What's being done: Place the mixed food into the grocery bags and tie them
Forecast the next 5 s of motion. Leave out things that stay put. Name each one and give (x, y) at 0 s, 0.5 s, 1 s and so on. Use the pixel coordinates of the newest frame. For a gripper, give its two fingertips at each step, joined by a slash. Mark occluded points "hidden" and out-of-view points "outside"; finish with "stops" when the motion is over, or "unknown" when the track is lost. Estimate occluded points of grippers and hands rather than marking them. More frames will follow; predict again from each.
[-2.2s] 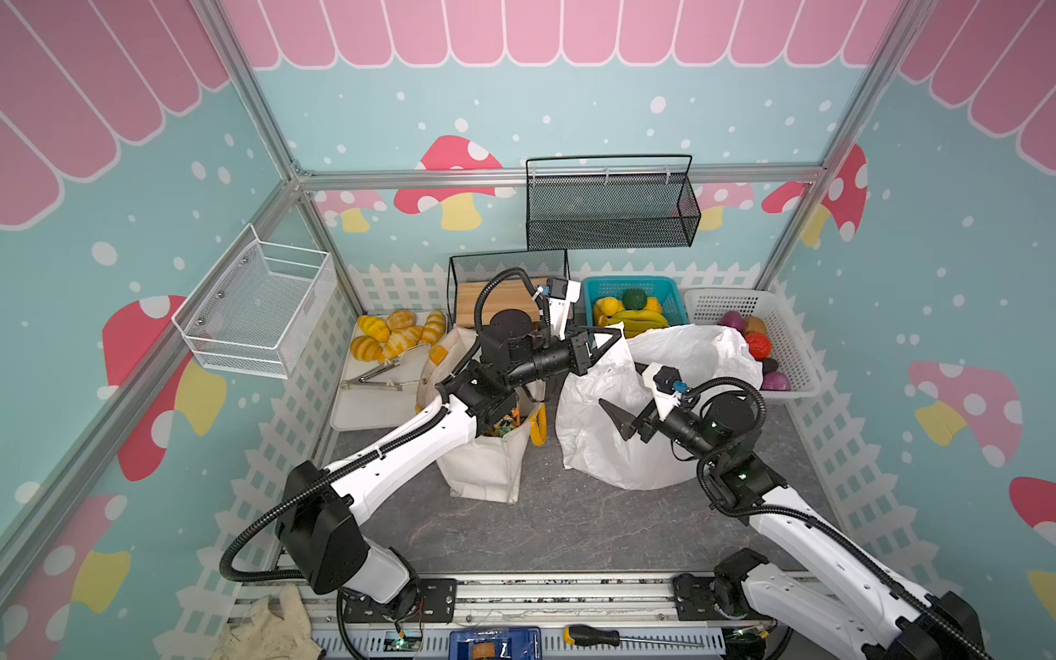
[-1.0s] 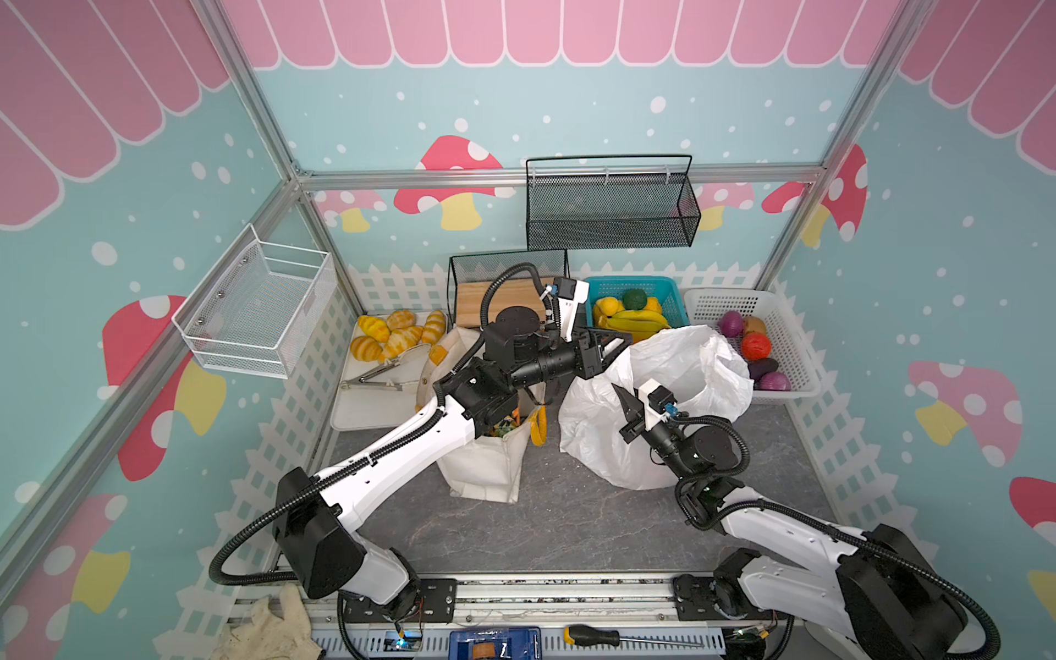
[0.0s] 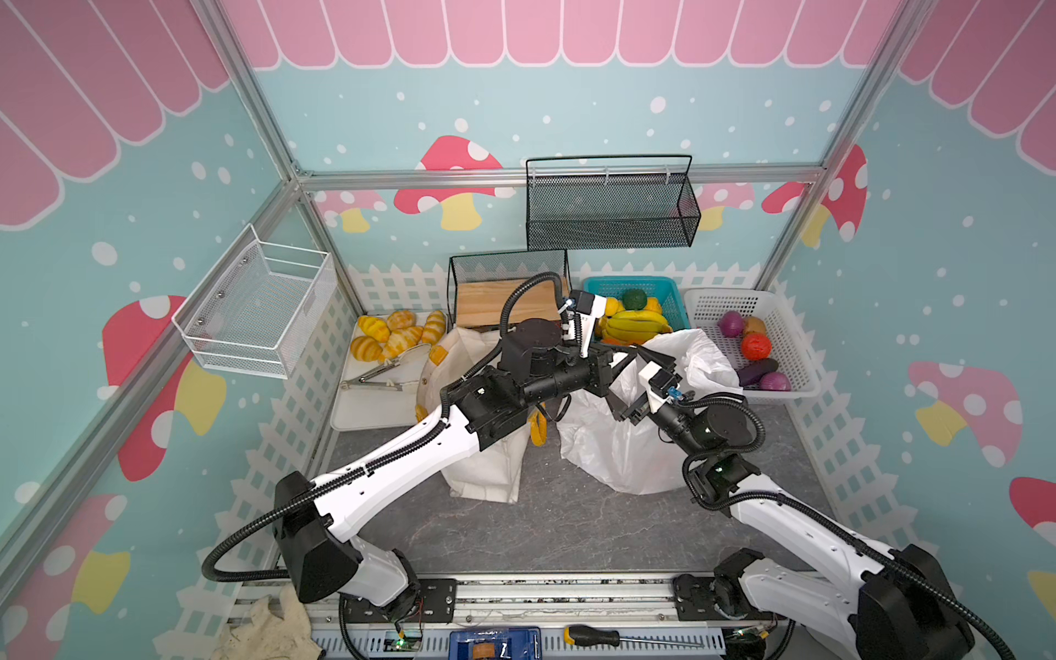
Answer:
white plastic grocery bag: (644, 411) (637, 413) (625, 411) (628, 409) (629, 408) (635, 404) (639, 403) (638, 405) (631, 406) (625, 409) (621, 413)
robot's left gripper: (635, 352)/(636, 352) (625, 350)/(626, 350) (620, 352)/(621, 352) (623, 343)/(624, 343) (616, 338)/(616, 338) (614, 340)/(615, 340) (614, 347)/(614, 346) (618, 345)/(619, 345) (620, 347)/(620, 347) (617, 349)/(617, 349) (608, 341)/(616, 339)
robot's right gripper: (597, 379)/(631, 346) (583, 385)/(594, 356) (598, 393)/(602, 384) (586, 398)/(617, 370) (571, 367)/(612, 354) (594, 352)/(616, 353) (612, 377)/(627, 375) (586, 388)/(621, 363) (586, 377)/(605, 338) (584, 390)/(586, 382) (593, 383)/(594, 383)

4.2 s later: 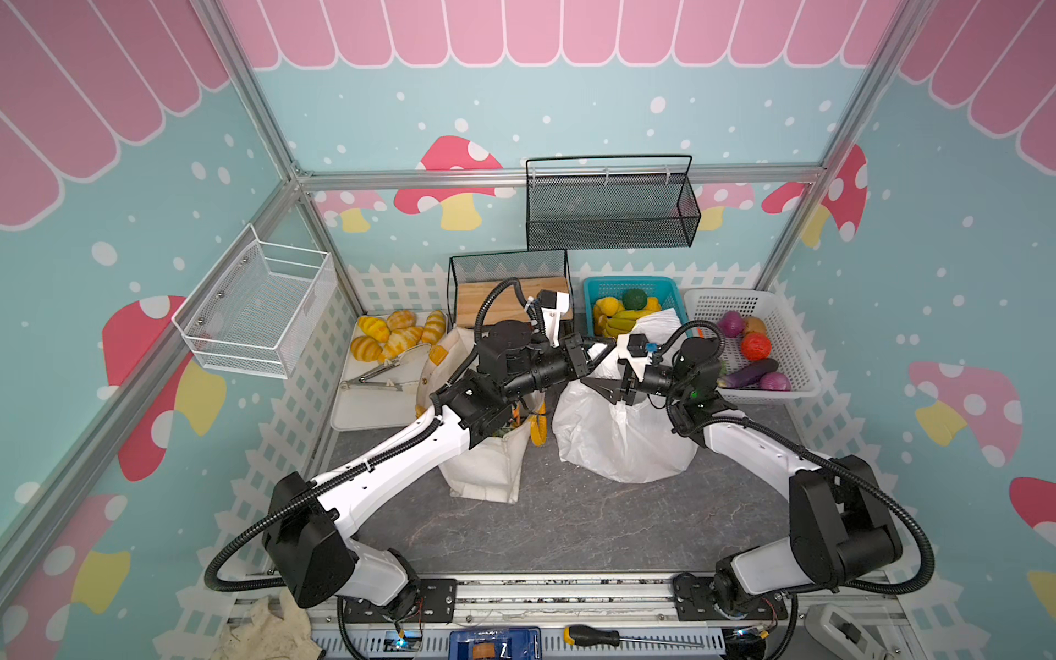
robot's left gripper: (615, 344)/(616, 344) (617, 350)/(618, 350) (597, 335)/(615, 335) (609, 333)/(609, 333) (591, 323)/(592, 323) (588, 323)/(588, 324) (588, 319)/(589, 319) (568, 316)/(585, 320) (592, 352)/(609, 382) (646, 367)/(653, 402) (660, 340)/(665, 370)
robot's right gripper: (581, 378)/(589, 351) (592, 384)/(592, 382) (593, 381)/(593, 380) (593, 386)/(607, 374) (616, 381)/(643, 354) (656, 374)/(693, 352) (651, 383)/(687, 367) (669, 373)/(672, 372) (674, 371)/(675, 371) (676, 374)/(677, 373) (668, 377)/(669, 377)

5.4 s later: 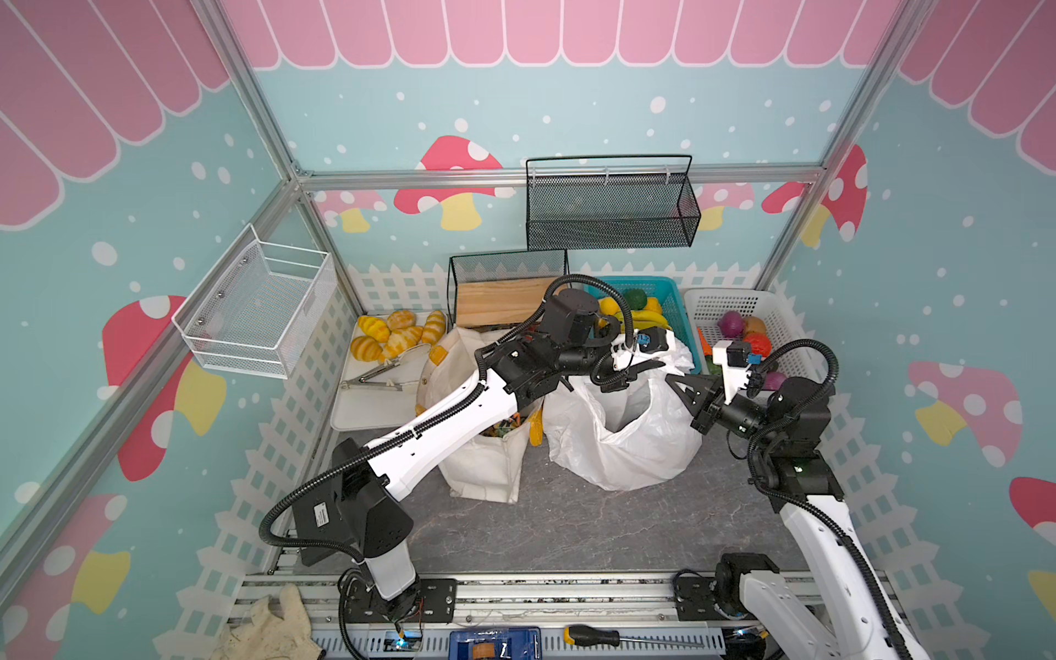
robot's left gripper: (662, 355)/(663, 365) (657, 354)/(657, 355) (649, 364)/(649, 365) (647, 369)/(647, 370) (637, 361)/(640, 390) (640, 372)/(637, 411) (653, 371)/(651, 407) (661, 365)/(662, 366) (665, 360)/(665, 361) (676, 371)/(676, 371) (674, 370)/(675, 370)
robot's right gripper: (667, 376)/(668, 376) (663, 382)/(692, 360) (649, 373)/(684, 350) (646, 376)/(653, 369) (651, 391)/(651, 390) (654, 389)/(654, 388) (652, 390)/(652, 389) (656, 392)/(673, 378) (638, 384)/(678, 360) (641, 356)/(683, 342) (650, 350)/(678, 348)

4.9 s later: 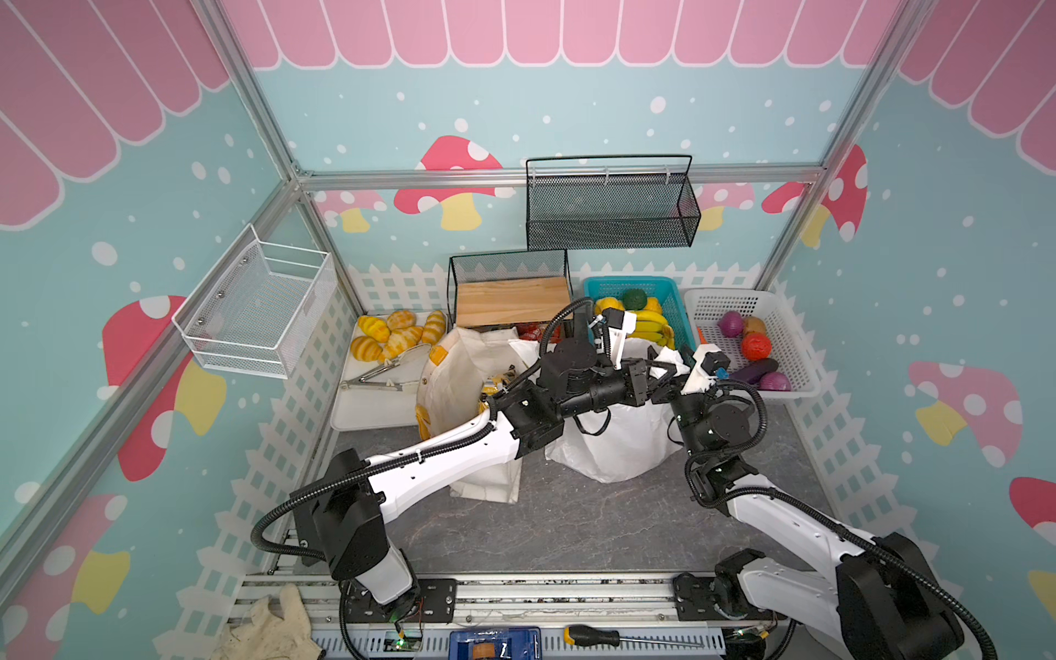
robot's left gripper: (675, 370)/(676, 370) (667, 346)/(668, 346) (665, 353)/(665, 353) (661, 357)/(662, 357) (653, 360)/(654, 360) (657, 355)/(663, 361) (662, 350)/(662, 350) (664, 353)/(664, 353) (665, 352)/(666, 352) (662, 355)/(663, 355) (655, 355)/(656, 355)
robot's right gripper: (652, 347)/(681, 346) (639, 376)/(681, 357) (644, 371)/(680, 338) (635, 378)/(641, 351) (633, 386)/(633, 384) (633, 386)/(633, 384) (636, 382)/(656, 362) (634, 359)/(670, 348) (642, 342)/(681, 343) (655, 348)/(672, 353) (640, 370)/(676, 359)

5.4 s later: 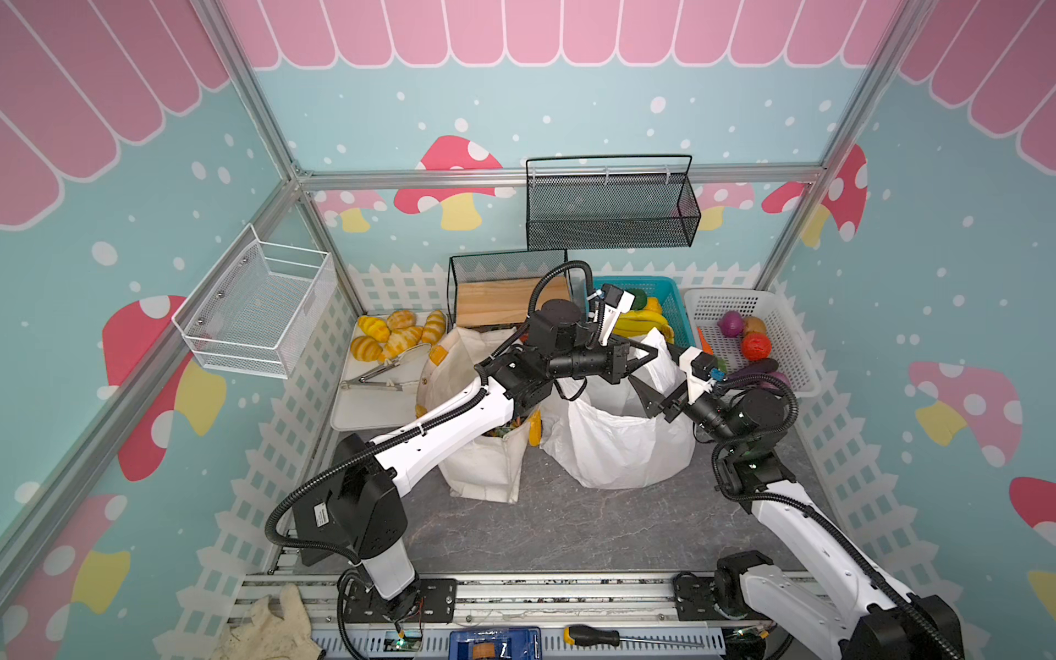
robot's left gripper: (656, 354)/(657, 354) (658, 357)/(658, 358) (655, 359)/(655, 359) (658, 368)/(658, 368) (643, 368)/(643, 369) (637, 355)/(644, 375) (621, 366)/(626, 411) (634, 365)/(631, 414) (641, 374)/(636, 412) (632, 406)/(632, 407) (628, 394)/(635, 412)
robot's right gripper: (630, 376)/(663, 346) (641, 376)/(669, 340) (654, 380)/(673, 344) (641, 381)/(642, 354) (633, 397)/(633, 396) (634, 402)/(634, 401) (646, 400)/(647, 399) (655, 397)/(655, 396) (661, 397)/(662, 396) (669, 379)/(669, 378) (662, 375)/(662, 374)

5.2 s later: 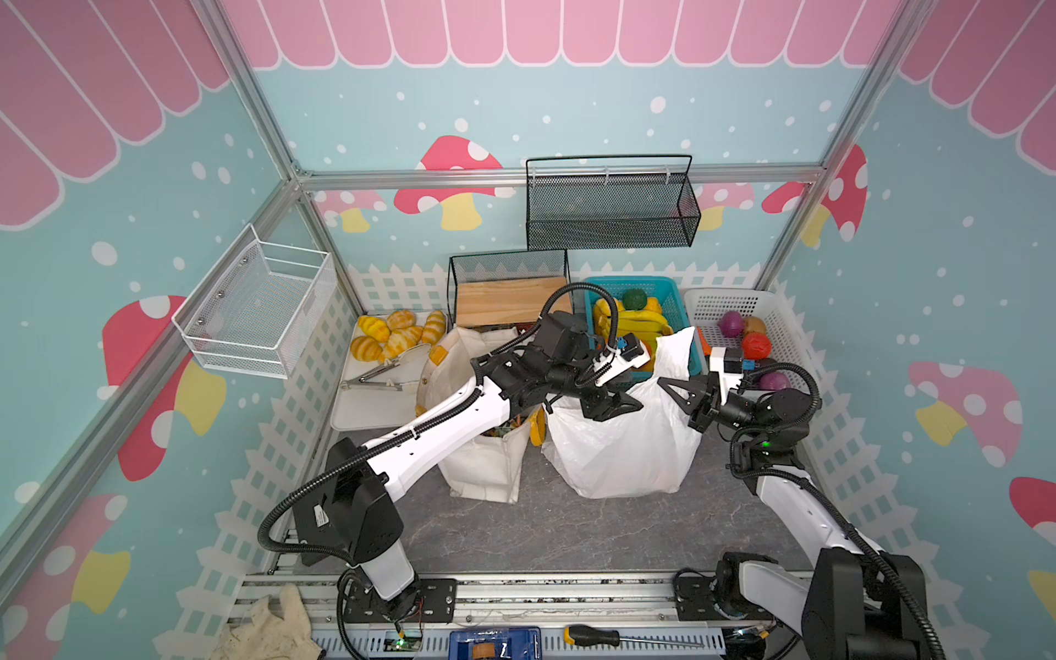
robot's left gripper: (632, 379)/(641, 407) (667, 347)/(672, 372) (676, 365)/(677, 365) (675, 362)/(676, 362) (668, 364)/(669, 365) (661, 353)/(662, 354) (660, 352)/(661, 352) (653, 347)/(663, 357) (565, 349)/(584, 384) (553, 338)/(570, 367) (573, 320)/(587, 349)
robot's right gripper: (660, 379)/(660, 378) (652, 390)/(653, 389) (644, 390)/(663, 368) (639, 370)/(669, 361) (651, 380)/(666, 378) (636, 387)/(669, 370) (650, 385)/(671, 363) (653, 372)/(653, 371) (663, 365)/(664, 365) stops

